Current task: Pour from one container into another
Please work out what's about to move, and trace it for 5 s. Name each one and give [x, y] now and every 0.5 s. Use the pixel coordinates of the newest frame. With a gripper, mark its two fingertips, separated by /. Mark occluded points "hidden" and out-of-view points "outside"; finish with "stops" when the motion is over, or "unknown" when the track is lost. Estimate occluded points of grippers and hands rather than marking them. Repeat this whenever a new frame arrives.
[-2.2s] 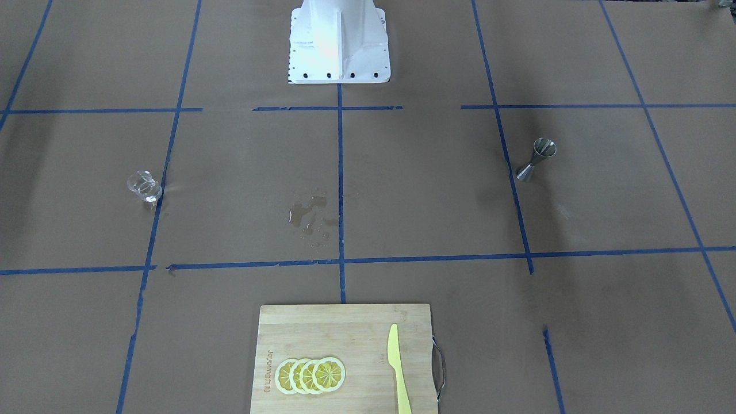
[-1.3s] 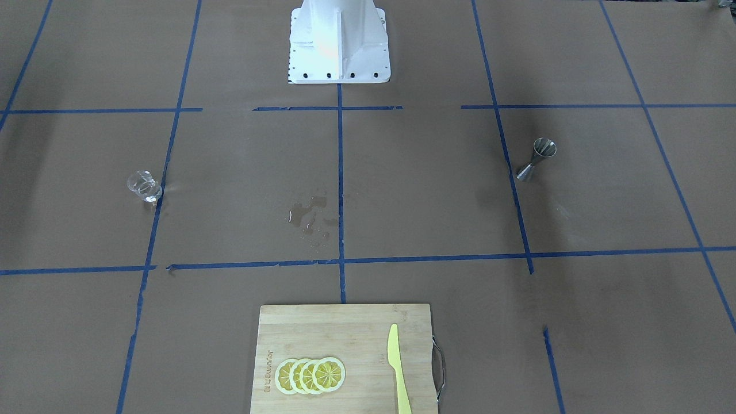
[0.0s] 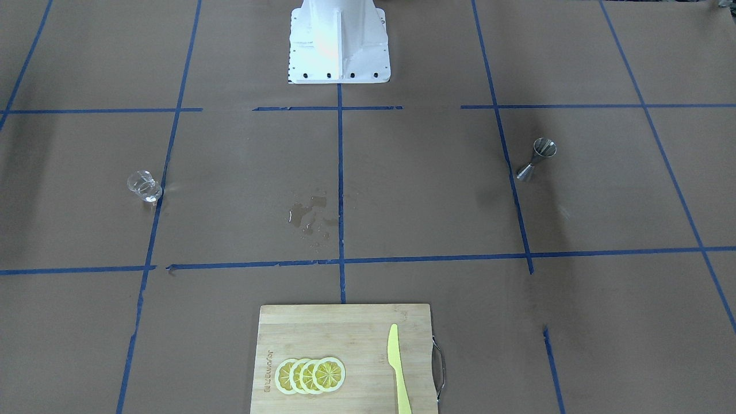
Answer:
robot's left gripper: outside outside [725, 126]/[669, 99] [645, 135]/[596, 118] [622, 143]/[577, 138] [599, 151]/[554, 151] [578, 156]/[536, 155] [571, 155]/[531, 153] [562, 159]/[523, 158] [560, 164]/[521, 163] [556, 166]/[522, 165]

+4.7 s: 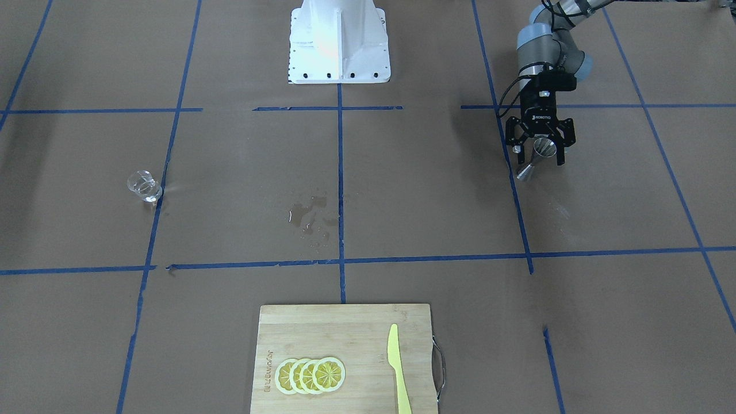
robot's left gripper: [560, 166]/[523, 165] [550, 167]/[524, 166] [545, 167]/[523, 166] [545, 167]/[522, 166] [544, 167]/[521, 166] [541, 167]/[519, 166] [543, 168]/[520, 166] [546, 169]/[523, 167] [539, 170]/[529, 169] [537, 167]/[529, 166] [534, 156]/[525, 154]

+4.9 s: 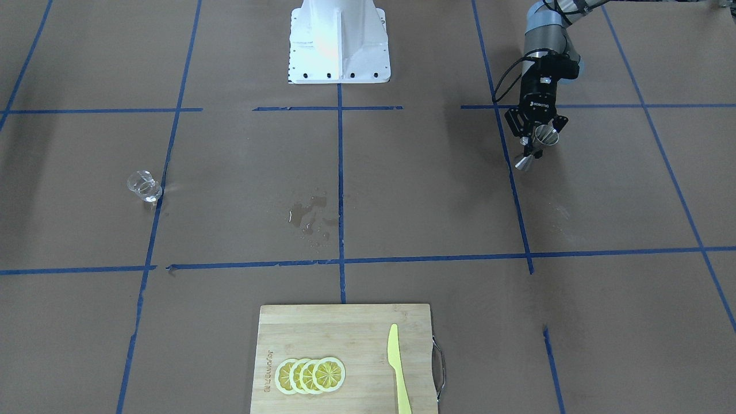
steel jigger: [538, 147] [502, 148] [466, 150] [430, 150] [395, 143] [359, 135] [333, 130] stops
robot's left gripper: [537, 159]/[528, 158] [517, 147]/[508, 144] [484, 156]/[475, 152] [420, 164]/[414, 157] [349, 159]/[347, 150] [332, 148]/[330, 139] stops
robot's right gripper: outside outside outside outside outside outside [29, 139]/outside [121, 141]/[75, 139] [161, 151]/[116, 146] [162, 175]/[118, 171] [159, 183]/[116, 180]

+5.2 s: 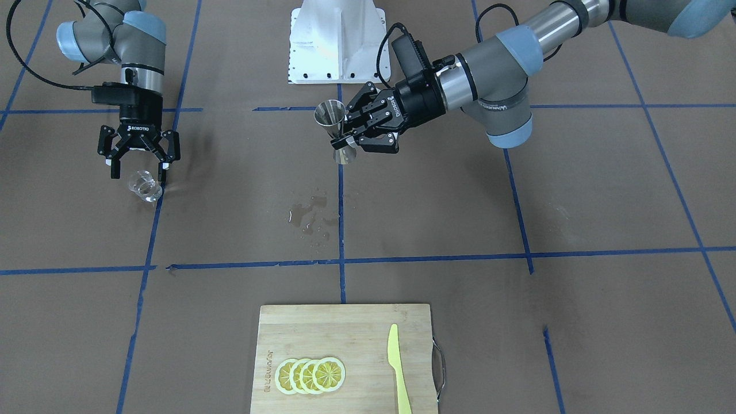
small clear glass cup: [145, 186] [145, 186] [145, 186] [146, 186] [146, 186] [147, 186] [149, 186] [159, 185] [174, 183] [188, 181] [211, 165]
robot's right gripper: [160, 184]/[117, 181] [159, 187]/[117, 186] [162, 189]/[121, 188] [168, 192]/[125, 190] [162, 195]/[133, 194] [162, 197]/[138, 196] [163, 197]/[139, 196] [165, 191]/[139, 192] [163, 187]/[136, 189] [203, 189]/[174, 193] [235, 166]/[203, 172]

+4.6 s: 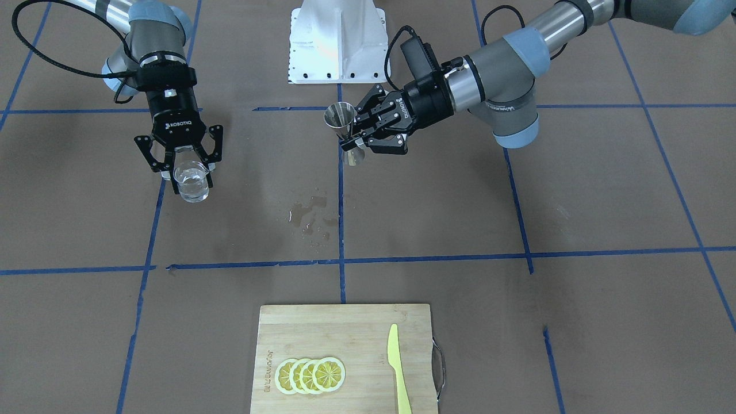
small clear glass cup: [191, 181] [216, 162] [241, 143] [260, 131] [271, 129] [278, 126] [285, 123] [293, 120] [300, 118] [306, 119] [309, 119]
robot's right gripper: [209, 190]/[180, 195] [240, 159]/[208, 165] [271, 144]/[238, 149] [281, 145]/[248, 147] [292, 141]/[261, 144] [298, 138]/[268, 141] [305, 134]/[277, 137] [310, 131]/[283, 134] [316, 128]/[290, 130] [326, 131]/[300, 133] [325, 131]/[301, 131]

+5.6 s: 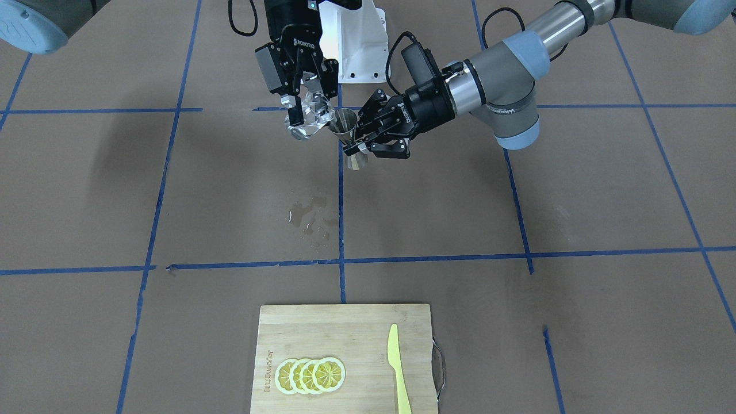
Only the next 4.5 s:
small clear glass cup: [311, 116] [310, 115] [309, 113] [309, 113] [309, 112] [309, 110] [311, 108] [314, 104] [317, 101] [326, 94]
robot's right gripper: [325, 129]/[303, 128] [324, 129]/[303, 127] [324, 128]/[305, 124] [323, 128]/[306, 123] [322, 127]/[307, 121] [320, 126]/[306, 119] [321, 124]/[308, 117] [321, 124]/[308, 117] [326, 120]/[312, 113] [341, 108]/[321, 104]

